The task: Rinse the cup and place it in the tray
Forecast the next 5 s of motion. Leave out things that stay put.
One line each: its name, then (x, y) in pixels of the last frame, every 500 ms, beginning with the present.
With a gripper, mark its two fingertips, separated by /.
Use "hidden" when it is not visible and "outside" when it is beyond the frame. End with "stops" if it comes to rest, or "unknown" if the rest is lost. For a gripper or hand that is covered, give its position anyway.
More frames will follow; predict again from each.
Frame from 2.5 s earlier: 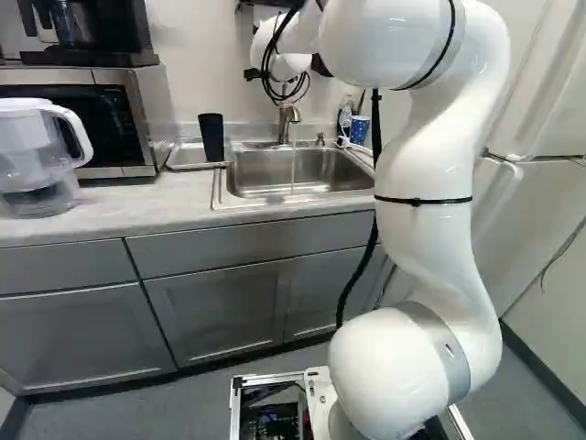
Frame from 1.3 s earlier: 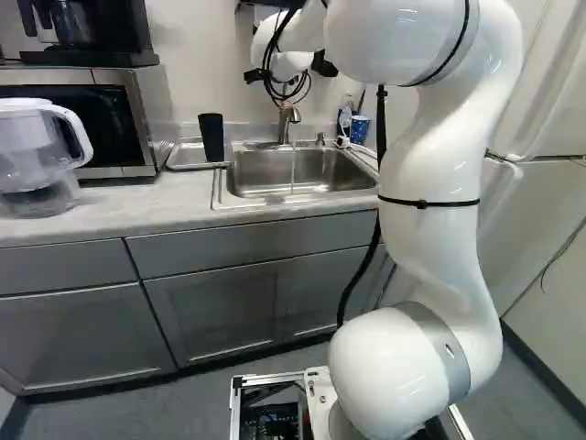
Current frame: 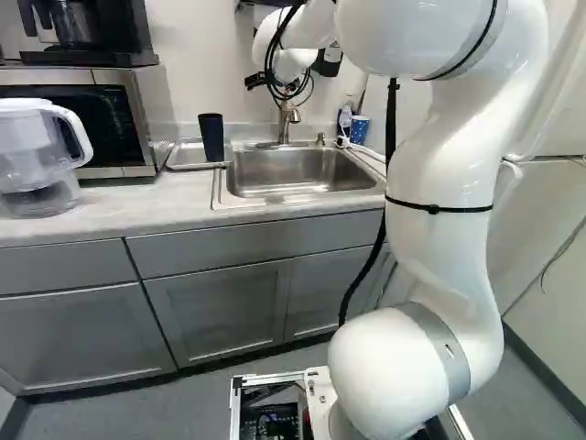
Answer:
black robot gripper: (249, 91)/(287, 91) (245, 89)/(284, 89) (241, 87)/(281, 88) (237, 88)/(278, 89) (235, 99)/(278, 100) (234, 111)/(279, 112) (244, 124)/(288, 124) (258, 134)/(300, 133) (270, 137)/(313, 135) stops

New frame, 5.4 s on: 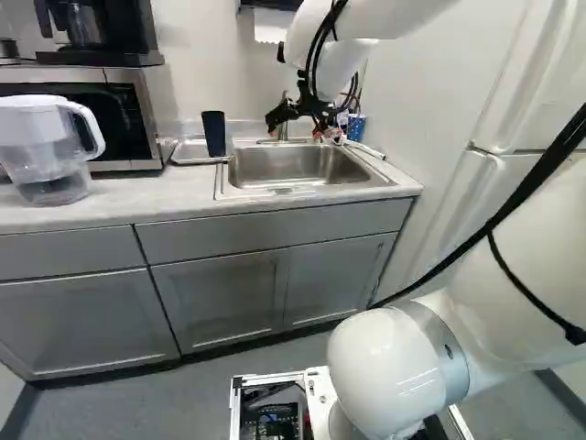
black robot gripper: (271, 137)/(313, 135) (271, 137)/(313, 135) (271, 137)/(313, 135) (271, 137)/(313, 135) (271, 137)/(313, 135) (271, 137)/(313, 135) (272, 139)/(315, 137) (274, 144)/(319, 141) (277, 154)/(324, 152) (291, 171)/(339, 170) (304, 188)/(353, 188)

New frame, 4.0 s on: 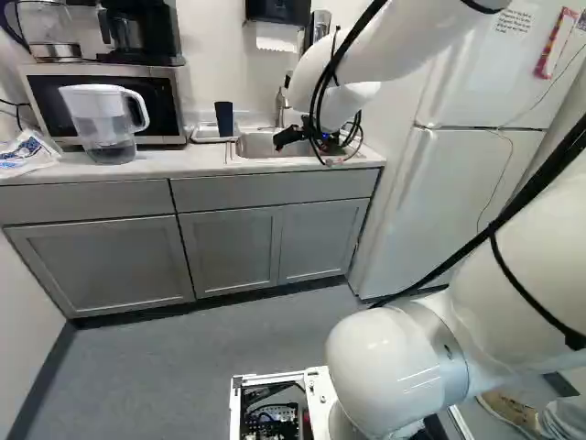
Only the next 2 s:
black robot gripper: (277, 154)/(324, 152) (291, 171)/(339, 170) (304, 188)/(353, 188) (313, 207)/(362, 207) (320, 225)/(371, 225)

